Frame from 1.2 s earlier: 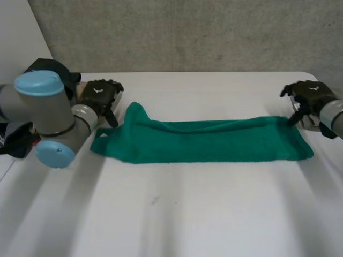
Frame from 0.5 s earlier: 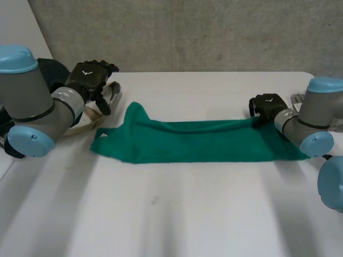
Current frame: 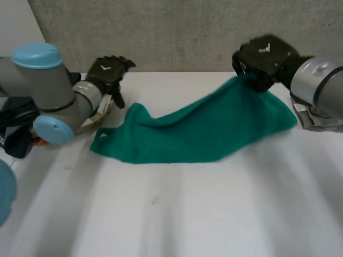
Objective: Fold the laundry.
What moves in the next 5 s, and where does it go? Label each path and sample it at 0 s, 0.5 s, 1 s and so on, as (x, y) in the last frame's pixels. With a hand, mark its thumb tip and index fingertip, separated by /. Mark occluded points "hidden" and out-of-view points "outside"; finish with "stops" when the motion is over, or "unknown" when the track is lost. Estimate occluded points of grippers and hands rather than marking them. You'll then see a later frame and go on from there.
green towel: (199, 128) (195, 102) (195, 87) (187, 79) (172, 120) (176, 119) (180, 104) (184, 80) (187, 55) (190, 29) (193, 92)
left robot hand: (122, 107)/(135, 66) (150, 129)/(160, 109) (151, 100)/(165, 75) (139, 75)/(145, 62) (132, 132)/(137, 105) (112, 154)/(117, 132) (120, 155)/(124, 135) outside outside outside outside
right robot hand: (247, 84)/(240, 75) (243, 27)/(232, 13) (233, 24)/(223, 12) outside (237, 122)/(233, 113) (220, 94)/(215, 84) (206, 50)/(200, 39) outside outside outside outside

